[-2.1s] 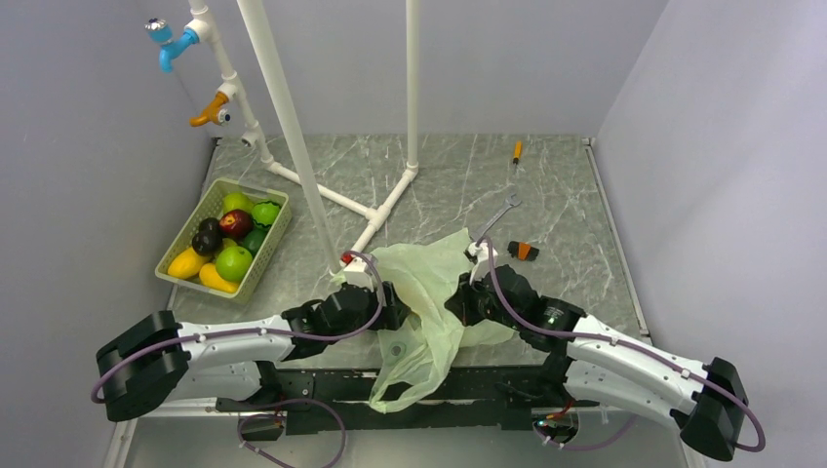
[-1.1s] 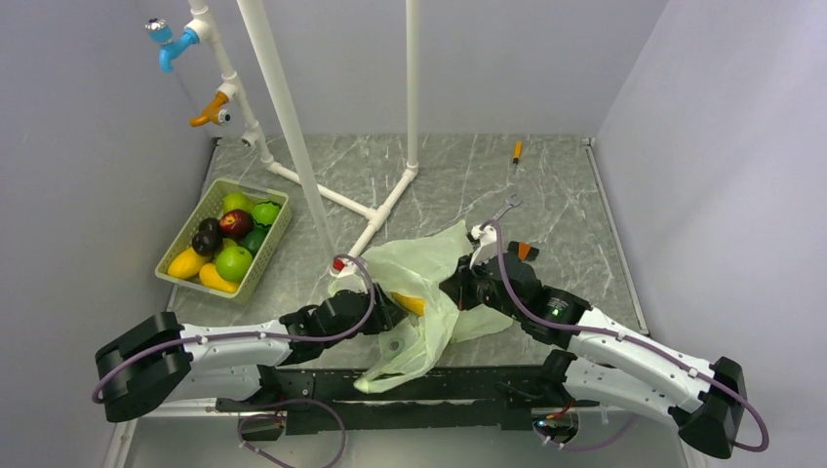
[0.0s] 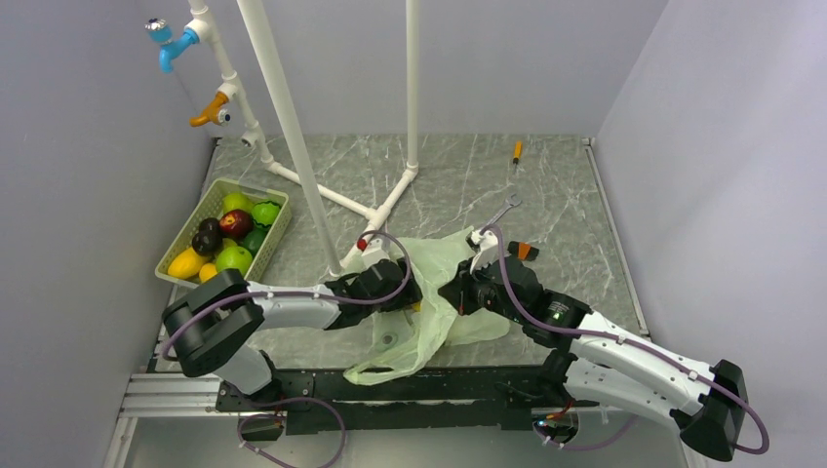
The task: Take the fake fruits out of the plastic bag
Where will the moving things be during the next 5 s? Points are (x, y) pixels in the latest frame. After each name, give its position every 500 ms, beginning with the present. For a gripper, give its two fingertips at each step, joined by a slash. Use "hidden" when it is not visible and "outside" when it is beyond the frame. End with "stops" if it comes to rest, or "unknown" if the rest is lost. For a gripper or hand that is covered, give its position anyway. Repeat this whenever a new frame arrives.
yellow oblong fake fruit: (408, 300) (411, 297) (406, 300) (381, 293) (324, 288) (267, 261) (232, 205) (233, 199) stops
pale green plastic bag: (426, 300) (425, 300) (429, 304) (428, 305) (425, 303) (424, 303) (425, 303) (425, 300) (425, 298) (430, 289) (450, 256)
robot's left gripper: (401, 297)/(424, 290) (406, 290)/(422, 286) (399, 293)/(414, 293) (387, 285)/(401, 290) (310, 275)/(329, 275) (245, 241)/(266, 233) (216, 205)/(226, 189) (219, 204)/(225, 188) (220, 214)/(228, 185) (211, 215)/(223, 181) (214, 229)/(244, 203)
robot's right gripper: (439, 290)/(439, 290) (441, 293)/(441, 292) (444, 297)/(445, 297) (446, 298)/(446, 298) (448, 296)/(448, 296) (450, 297)/(450, 297) (451, 297)/(452, 297) (451, 295)/(451, 295) (448, 290)/(448, 290) (453, 278)/(454, 278) (472, 226)/(480, 226)

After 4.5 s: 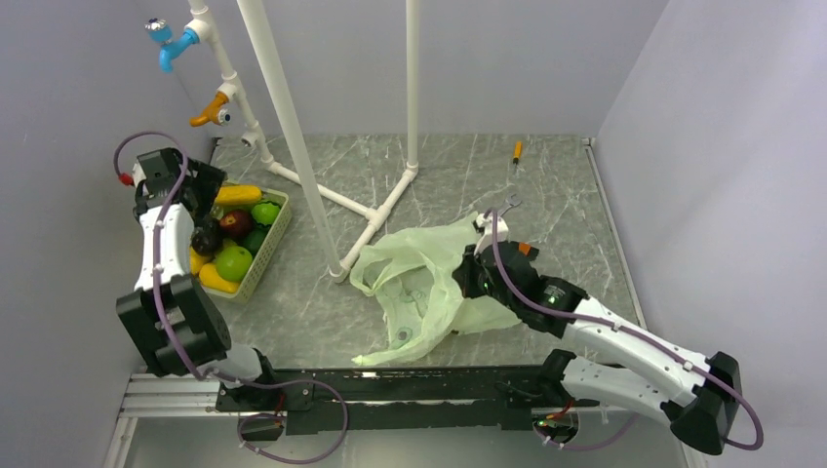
pale green plastic bag: (433, 284) (452, 253) (464, 234) stops
robot's left gripper: (211, 213)/(225, 179) (214, 229)/(246, 204) (208, 214)/(248, 204) (167, 245)/(216, 237) (171, 242)/(219, 235) (179, 240)/(227, 234) (183, 239)/(230, 233) (185, 237)/(232, 231) stops
robot's right gripper: (454, 273)/(455, 273) (472, 225)/(485, 225) (494, 217)/(536, 215) (555, 221)/(600, 213) (599, 237)/(642, 230) (604, 238)/(646, 232) (601, 238)/(644, 231) (598, 238)/(641, 231) (592, 235)/(636, 228) stops

